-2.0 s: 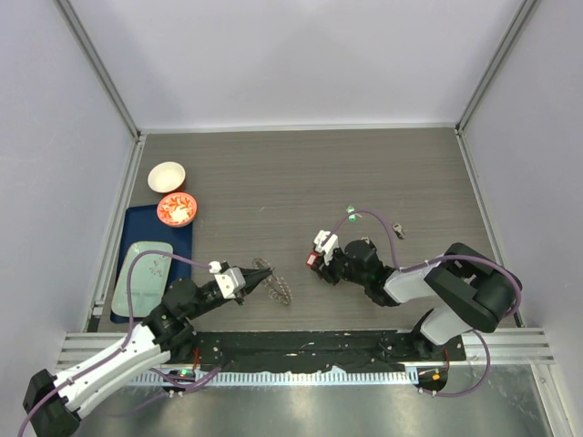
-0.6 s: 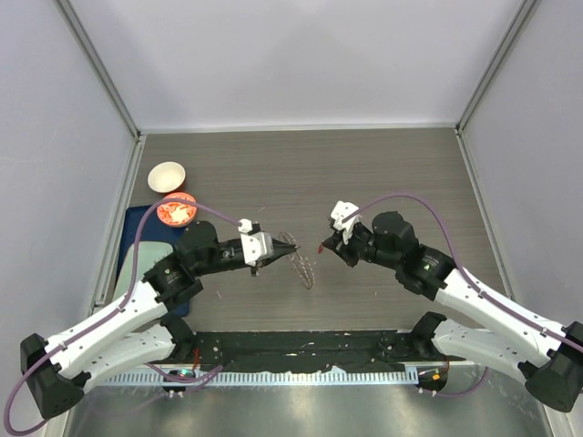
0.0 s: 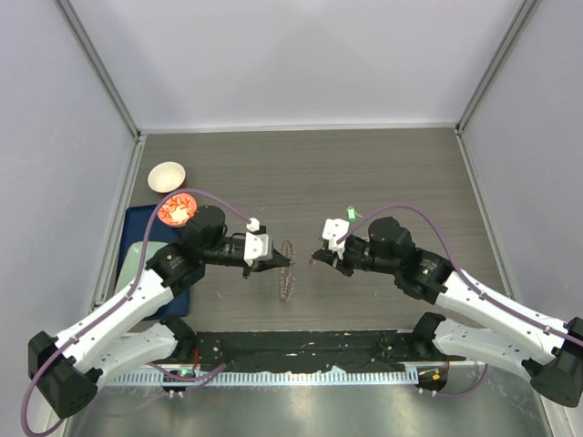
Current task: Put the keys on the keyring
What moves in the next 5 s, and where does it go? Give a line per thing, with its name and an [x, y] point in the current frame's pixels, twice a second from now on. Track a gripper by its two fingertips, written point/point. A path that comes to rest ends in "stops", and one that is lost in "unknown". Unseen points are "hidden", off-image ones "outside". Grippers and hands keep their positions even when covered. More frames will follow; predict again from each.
large metal keyring: [287, 271] [288, 276] [292, 275] [291, 280] stops
red-tagged key: [312, 260] [307, 268] [302, 271] stops
robot's right gripper: [314, 255]/[314, 255] [309, 264]/[309, 264] [305, 266]/[305, 266] stops

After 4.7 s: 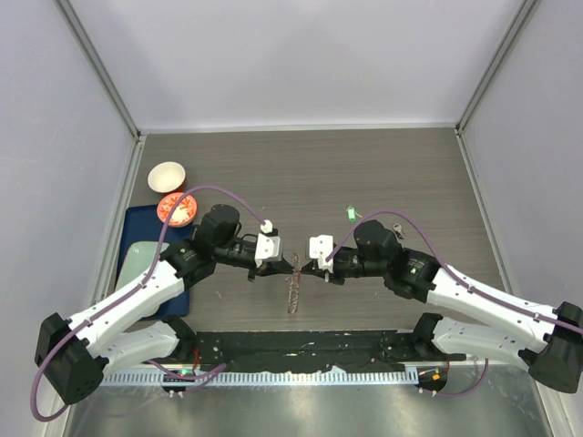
large metal keyring: [294, 283] [294, 283] [294, 283] [293, 283] [297, 285] [301, 287] stops
robot's right gripper: [301, 270]/[301, 270] [302, 269]/[302, 269] [302, 271]/[302, 271] [303, 272]/[303, 272] [306, 273]/[306, 273] [309, 272]/[309, 272] [310, 274]/[310, 274] [310, 277]/[310, 277] stops

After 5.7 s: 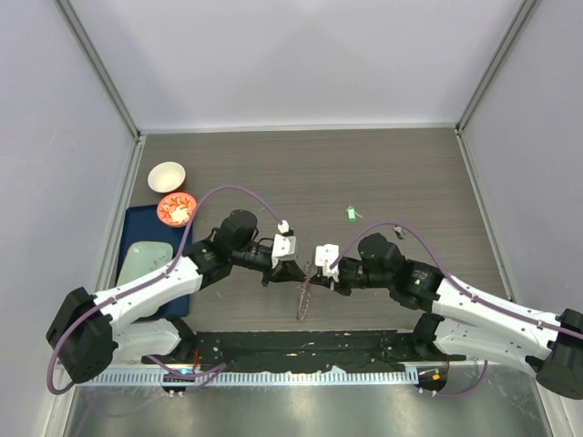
large metal keyring: [305, 290] [304, 289] [302, 285] [298, 278] [296, 278] [290, 277] [291, 278] [292, 278] [293, 278] [295, 280] [299, 280]
red-tagged key: [308, 282] [308, 282] [306, 279] [304, 272] [301, 271] [295, 271] [297, 273] [301, 275] [304, 277] stops
robot's left gripper: [305, 279]/[305, 280] [305, 276]/[305, 276] [302, 269]/[302, 270] [295, 261]/[295, 261] [292, 260]/[292, 260] [288, 257]/[288, 257] [279, 246]/[279, 246] [277, 249]/[282, 256] [290, 263]/[294, 274] [296, 266]/[297, 270] [297, 269]/[298, 273]
robot's right gripper: [310, 281]/[310, 281] [310, 280]/[310, 280] [308, 278]/[308, 278] [305, 269]/[305, 269] [304, 267]/[304, 267] [296, 269]/[296, 269] [298, 272]/[298, 272] [299, 266]/[299, 266] [303, 268]/[303, 268] stops

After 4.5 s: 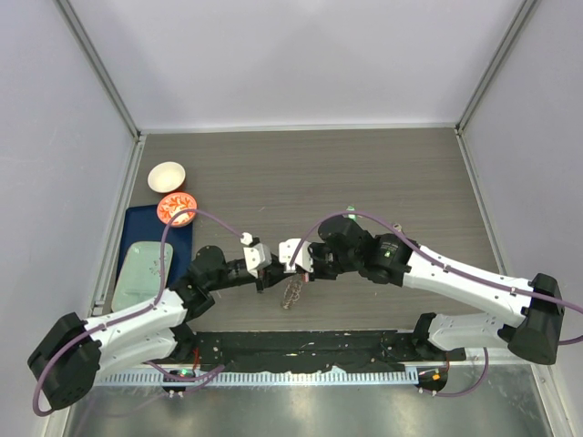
robot's left gripper: [296, 266]/[297, 270] [297, 269]/[298, 273] [298, 269]/[299, 274] [298, 270]/[299, 270] [295, 267]/[295, 267] [291, 260]/[291, 261] [285, 251]/[285, 251] [279, 250]/[281, 252] [279, 251]/[283, 258] [292, 260]/[295, 272] [297, 266]/[298, 274]

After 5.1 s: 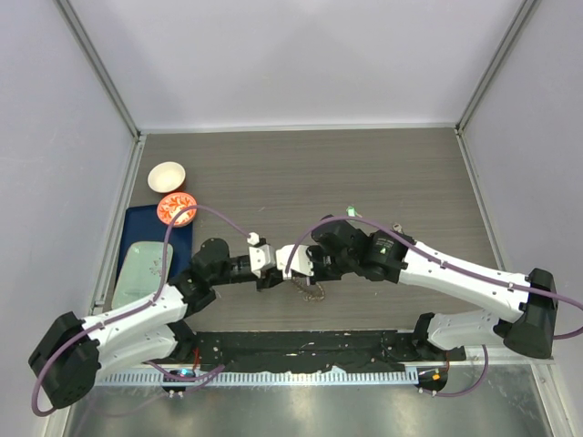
large metal keyring: [303, 278] [303, 278] [302, 279] [301, 282] [300, 281] [298, 280] [294, 269] [290, 261] [288, 272] [288, 279] [294, 282]
red-tagged key: [307, 280] [306, 281] [305, 281] [305, 282] [306, 283] [306, 282] [301, 266] [291, 248] [290, 258] [292, 270] [299, 276]
robot's left gripper: [297, 266]/[299, 274] [294, 264]/[296, 274] [290, 264]/[293, 274] [294, 265]/[296, 273] [296, 270]/[296, 271] [293, 265]/[293, 265] [287, 253]/[287, 253] [283, 242]/[283, 242] [282, 251]/[282, 251] [287, 266]/[287, 267] [294, 269]/[294, 269]
robot's right gripper: [310, 270]/[310, 270] [306, 269]/[306, 269] [303, 268]/[303, 268] [302, 269]/[302, 269] [302, 270]/[302, 270] [302, 264]/[302, 264] [298, 266]/[298, 266] [299, 268]/[299, 268] [307, 262]/[311, 251] [298, 274]/[300, 259] [297, 285]/[297, 269]

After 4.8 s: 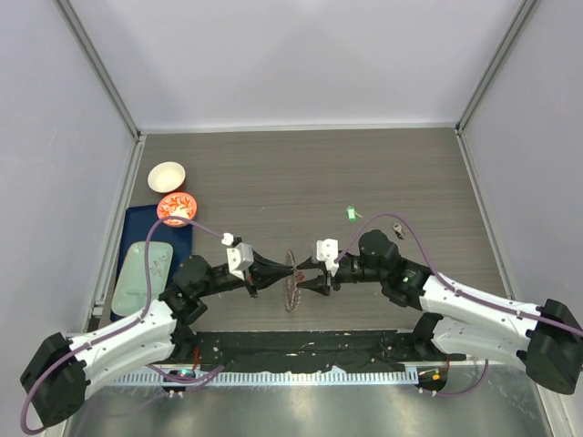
large metal keyring: [292, 280] [297, 284] [296, 284] [291, 279] [284, 273] [277, 262] [274, 239] [269, 215] [281, 230] [290, 246] [298, 260]
red-tagged key: [300, 276] [299, 277] [299, 274] [296, 267] [292, 257] [284, 244] hidden hidden hidden hidden [306, 279]
robot's left gripper: [292, 269]/[292, 269] [295, 270]/[295, 270] [291, 266]/[291, 266] [287, 262]/[287, 262] [267, 248]/[268, 249] [243, 238]/[253, 247] [224, 236]/[248, 243] [198, 234]/[229, 232] [185, 234]/[219, 234] [183, 236]/[217, 238] [182, 237]/[217, 239]
robot's right gripper: [296, 284]/[296, 268] [297, 278]/[297, 275] [298, 274]/[298, 272] [296, 270]/[296, 269] [297, 258]/[297, 257] [287, 243]/[288, 241] [265, 222]/[266, 221] [263, 210]/[263, 209] [288, 255]/[289, 254] [300, 274]/[302, 271] [301, 272]/[301, 271]

